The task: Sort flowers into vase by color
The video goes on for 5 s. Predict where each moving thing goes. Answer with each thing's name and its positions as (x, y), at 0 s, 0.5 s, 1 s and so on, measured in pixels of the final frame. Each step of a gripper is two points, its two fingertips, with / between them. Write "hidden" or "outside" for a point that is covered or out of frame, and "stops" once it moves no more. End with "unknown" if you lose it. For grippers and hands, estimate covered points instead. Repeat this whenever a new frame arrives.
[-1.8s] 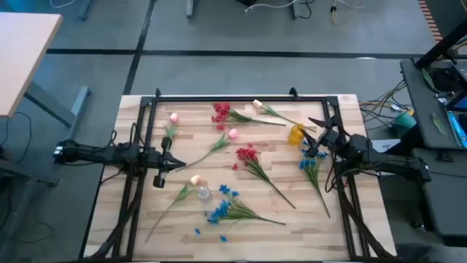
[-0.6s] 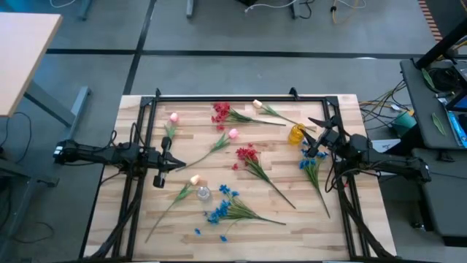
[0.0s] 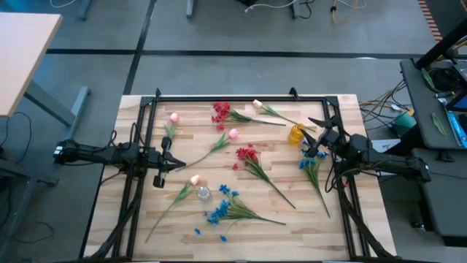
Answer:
red flower bunch: (256, 167) (256, 167) (256, 167) (256, 167) (256, 167) (256, 167) (256, 167) (256, 167) (255, 167) (262, 147) (271, 121)
robot's left gripper: (186, 166)/(186, 166) (169, 151)/(169, 151) (156, 145)/(156, 145) (180, 152)/(180, 152) (194, 146)/(194, 146) (196, 147)/(196, 147) (201, 154)/(201, 154) (201, 154)/(201, 154) (201, 154)/(201, 154) stops
robot's right gripper: (300, 129)/(306, 119) (300, 129)/(306, 119) (298, 138)/(298, 132) (310, 160)/(303, 150) (292, 161)/(290, 153) (279, 169)/(285, 164) (269, 178)/(276, 170) (258, 180)/(266, 170) (257, 178)/(261, 172) (253, 171)/(254, 171) (253, 137)/(253, 137)

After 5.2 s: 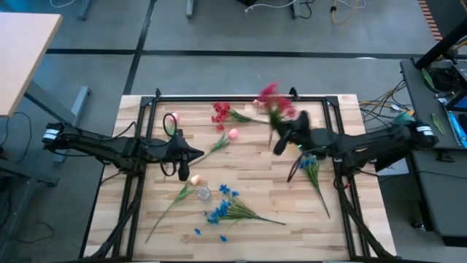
red flower bunch: (274, 111) (313, 95) (323, 91) (320, 97) (315, 101) (309, 106) (303, 110) (304, 111) (304, 112) (301, 112) (298, 110)
robot's left gripper: (205, 154)/(205, 154) (204, 150)/(204, 150) (204, 149)/(204, 149) (204, 149)/(204, 149) (204, 149)/(204, 149) (204, 149)/(204, 149) (207, 151)/(207, 151) (205, 153)/(205, 153) (207, 148)/(208, 152) (212, 147)/(213, 153) (212, 150)/(212, 150)
robot's right gripper: (272, 119)/(273, 119) (309, 100)/(310, 100) (316, 99)/(317, 98) (312, 101)/(315, 100) (307, 104)/(318, 101) (307, 110)/(321, 104) (304, 123)/(315, 117) (303, 135)/(310, 128) (294, 154)/(298, 146) (290, 160)/(294, 151) (290, 160)/(294, 151)

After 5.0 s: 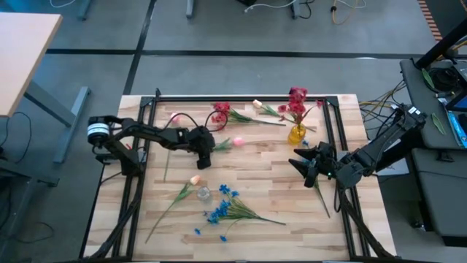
pink tulip: (217, 148) (214, 133) (209, 135) (203, 148) (200, 160) (205, 167) (211, 182) (216, 195) stops
robot's left gripper: (212, 150)/(212, 150) (209, 132)/(209, 132) (199, 145)/(199, 145) (190, 165)/(190, 165) (203, 175)/(203, 175) (207, 179)/(207, 180) (208, 178)/(205, 185) (199, 169)/(196, 176) (203, 165)/(203, 172) (200, 159)/(200, 166) (200, 159)/(200, 166)
robot's right gripper: (290, 160)/(294, 151) (289, 163)/(293, 154) (286, 166)/(291, 156) (286, 166)/(290, 157) (286, 166)/(290, 157) (286, 166)/(290, 157) (285, 170)/(289, 161) (287, 178)/(290, 171) (294, 187)/(300, 184) (311, 188)/(321, 184) (312, 184)/(321, 180)

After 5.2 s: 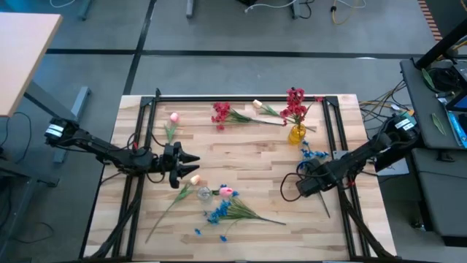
blue flower bunch: (312, 171) (305, 173) (294, 162) (302, 133) (324, 110) (329, 101) (328, 99) (323, 100) (316, 105) (309, 113) (312, 116)
robot's right gripper: (310, 186)/(319, 182) (310, 187)/(311, 187) (290, 180)/(291, 179) (297, 140)/(297, 140) (312, 119)/(312, 118) (317, 109)/(317, 109) (316, 107)/(316, 107) (310, 109)/(311, 109) (304, 111)/(311, 110) (294, 117)/(306, 113) (295, 125)/(306, 121)

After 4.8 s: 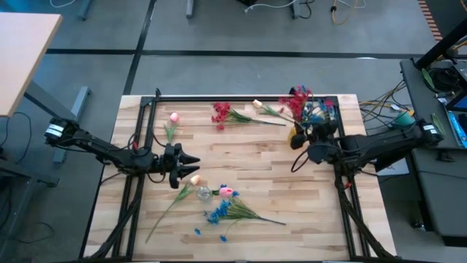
peach tulip: (178, 199) (178, 199) (178, 199) (178, 199) (178, 199) (178, 199) (176, 198) (179, 181) (181, 169) (183, 172) (185, 176)
robot's left gripper: (200, 161)/(200, 168) (200, 161)/(200, 168) (202, 166)/(202, 172) (187, 171)/(189, 177) (175, 192)/(179, 198) (176, 194)/(182, 201) (176, 197)/(178, 199) (182, 183)/(182, 183) (188, 165)/(188, 165) (189, 174)/(189, 174) (190, 178)/(191, 178)
robot's right gripper: (295, 122)/(307, 117) (295, 128)/(305, 123) (298, 136)/(307, 131) (301, 144)/(308, 139) (299, 151)/(307, 145) (297, 156)/(304, 150) (297, 158)/(304, 152) (297, 157)/(304, 151) (296, 154)/(303, 148) stops

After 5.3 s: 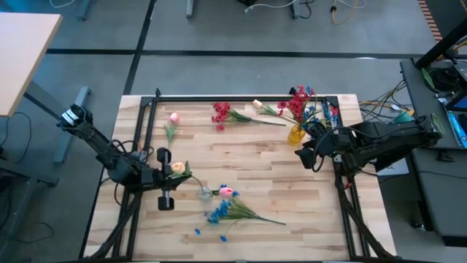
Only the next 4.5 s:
peach tulip: (187, 174) (191, 175) (197, 178) (202, 178) (206, 177) (211, 176) stops
blue flower bunch: (234, 212) (234, 212) (234, 212) (234, 212) (234, 212) (234, 212) (234, 212) (235, 210) (251, 194) (265, 150)
robot's left gripper: (192, 175)/(192, 175) (194, 177)/(194, 179) (196, 171)/(198, 181) (189, 167)/(190, 178) (185, 164)/(186, 175) (186, 168)/(186, 179) (188, 170)/(188, 181) (188, 170)/(188, 181) (187, 168)/(187, 179) (187, 158)/(189, 169)
robot's right gripper: (295, 152)/(302, 146) (294, 152)/(301, 146) (294, 153)/(301, 146) (291, 169)/(297, 160) (269, 200)/(271, 188) (253, 217)/(255, 203) (246, 221)/(248, 208) (249, 213)/(249, 212) (269, 203)/(269, 202) (273, 159)/(273, 158)

